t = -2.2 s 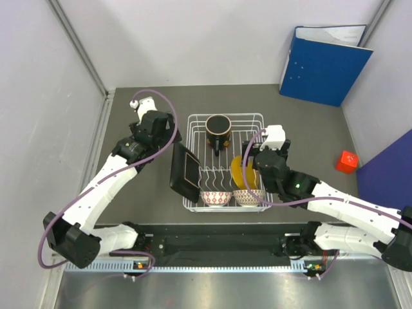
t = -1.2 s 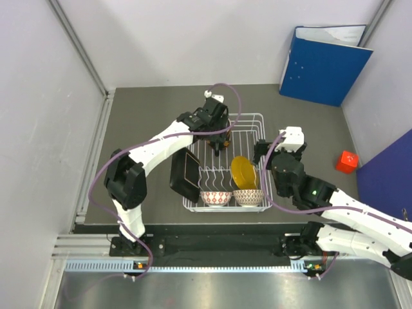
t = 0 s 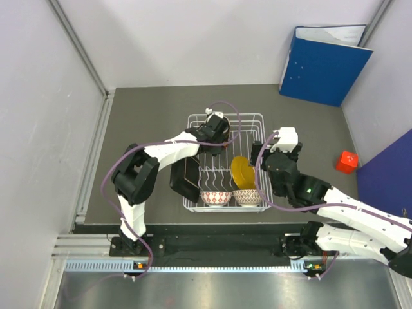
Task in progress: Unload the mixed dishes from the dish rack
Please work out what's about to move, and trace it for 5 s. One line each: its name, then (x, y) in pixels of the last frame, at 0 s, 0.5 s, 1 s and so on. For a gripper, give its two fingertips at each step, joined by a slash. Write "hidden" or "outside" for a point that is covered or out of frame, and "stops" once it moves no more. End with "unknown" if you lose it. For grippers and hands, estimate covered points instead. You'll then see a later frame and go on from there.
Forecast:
black skull mug with red interior: (218, 133) (218, 133) (219, 128) (232, 116) (232, 110) (232, 108) (232, 109) (232, 109) (243, 108) (280, 101) (304, 108)
robot's left gripper: (213, 150)/(217, 150) (213, 151)/(216, 151) (212, 146)/(215, 147) (223, 134)/(226, 135) (231, 126)/(232, 125) (234, 128)/(235, 127) (234, 129)/(235, 128) (235, 130)/(235, 129) (231, 131)/(237, 126) (188, 107)/(198, 94) (172, 128)/(185, 114)
robot's right gripper: (255, 147)/(281, 147) (254, 148)/(280, 148) (254, 148)/(279, 149) (258, 139)/(282, 142) (273, 122)/(287, 123) (247, 122)/(256, 122) (240, 109)/(247, 108) (234, 109)/(237, 108) (235, 112)/(235, 112) (291, 76)/(292, 76) (296, 111)/(297, 111)

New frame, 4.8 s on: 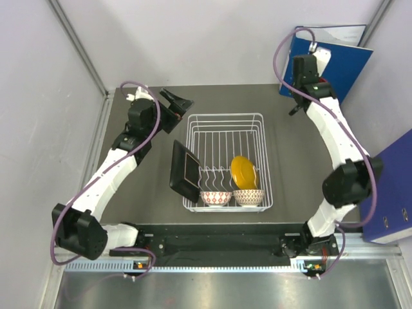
black skull mug with red interior: (308, 93) (299, 125) (304, 124) (305, 121) stops
robot's left gripper: (181, 117)/(192, 102) (168, 131)/(181, 117) (170, 139)/(184, 125) (172, 142)/(186, 128) (177, 132)/(196, 126) (205, 145)/(225, 146) (227, 150)/(238, 148) (234, 163)/(243, 161) (229, 160)/(242, 157) (229, 169)/(240, 166) (235, 172)/(242, 170)
robot's right gripper: (300, 89)/(301, 89) (293, 118)/(293, 118) (295, 117)/(299, 119) (289, 97)/(307, 107) (253, 102)/(275, 107) (254, 139)/(276, 142) (257, 138)/(278, 142) (254, 139)/(275, 143) stops

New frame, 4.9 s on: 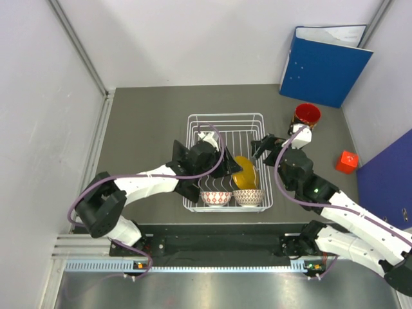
round yellow plate: (244, 173) (246, 172) (244, 164) (240, 137) (223, 121) (222, 125) (235, 139) (239, 144) (237, 143) (236, 142) (251, 92)
robot's left gripper: (234, 171)/(242, 169) (242, 170)/(243, 170) (244, 165)/(244, 165) (241, 141)/(241, 141) (228, 126)/(228, 126) (222, 142)/(222, 142) (233, 162)/(233, 162) (235, 161)/(235, 161) (235, 161)/(235, 161) (231, 156)/(232, 161) (217, 127)/(232, 147)
robot's right gripper: (253, 141)/(274, 145) (253, 141)/(274, 145) (254, 141)/(275, 144) (266, 133)/(288, 138) (277, 112)/(300, 120) (256, 109)/(280, 114) (249, 112)/(271, 115) (246, 126)/(263, 128) (248, 135)/(253, 135) (245, 132)/(246, 132) (260, 104)/(260, 104)

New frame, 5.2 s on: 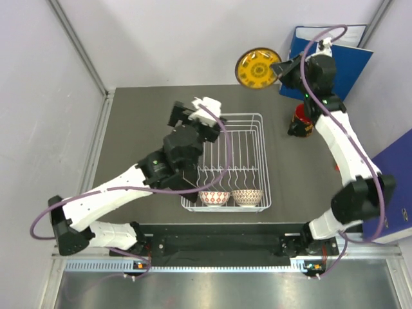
round yellow plate: (258, 68) (252, 82) (246, 96) (245, 105) (245, 111) stops
robot's left gripper: (184, 106)/(211, 116) (169, 124)/(194, 124) (178, 128)/(202, 128) (182, 131)/(206, 131) (183, 131)/(207, 132) (184, 131)/(207, 132) (169, 129)/(194, 129) (167, 137)/(167, 137) (159, 139)/(178, 137) (171, 156)/(185, 154) (179, 168)/(188, 166)
robot's right gripper: (271, 67)/(271, 67) (262, 88)/(262, 88) (255, 95)/(255, 95) (254, 104)/(256, 105) (250, 104)/(260, 112) (256, 86)/(268, 94) (239, 98)/(253, 101) (242, 126)/(256, 126) (244, 133)/(257, 133) (241, 137)/(255, 137) (238, 140)/(252, 140)

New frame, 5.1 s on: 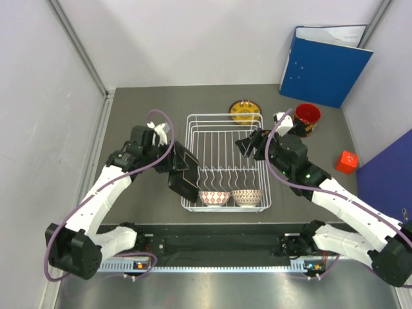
square black floral plate: (183, 171) (183, 167) (183, 162) (181, 139) (198, 126) (220, 132) (227, 139) (228, 144) (229, 145) (227, 142) (221, 115)
robot's left gripper: (180, 169)/(188, 167) (186, 167)/(187, 166) (185, 164)/(187, 164) (182, 142)/(184, 142) (203, 132)/(205, 133) (226, 142)/(226, 144) (226, 155)/(226, 156) (228, 160)/(229, 162) (227, 159)/(227, 161) (222, 143)/(228, 161) (200, 126)/(216, 143)
robot's right gripper: (237, 141)/(251, 141) (235, 142)/(249, 142) (236, 144)/(250, 143) (241, 126)/(256, 125) (240, 116)/(256, 116) (261, 100)/(278, 104) (250, 122)/(266, 123) (239, 136)/(249, 137) (243, 135)/(244, 135) (239, 130)/(240, 130) (238, 102)/(239, 103)

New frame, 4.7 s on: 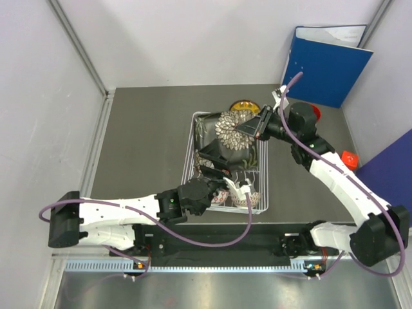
square black floral plate: (225, 140) (217, 93) (211, 80) (209, 91) (214, 99) (211, 110) (210, 113) (209, 110) (207, 113) stops
robot's left gripper: (218, 140)/(225, 158) (170, 113)/(196, 123) (161, 124)/(188, 127) (163, 129)/(189, 131) (168, 132)/(193, 136) (169, 134)/(194, 137) (170, 134)/(195, 138) (171, 134)/(196, 138) stops
robot's right gripper: (236, 126)/(237, 127) (234, 67)/(234, 67) (220, 79)/(220, 80) (217, 86)/(218, 87) (221, 92)/(221, 93) (218, 106)/(219, 106) (211, 104)/(220, 111) (216, 108)/(216, 108) (208, 107)/(217, 112) (208, 104)/(223, 110) (211, 98)/(227, 102)

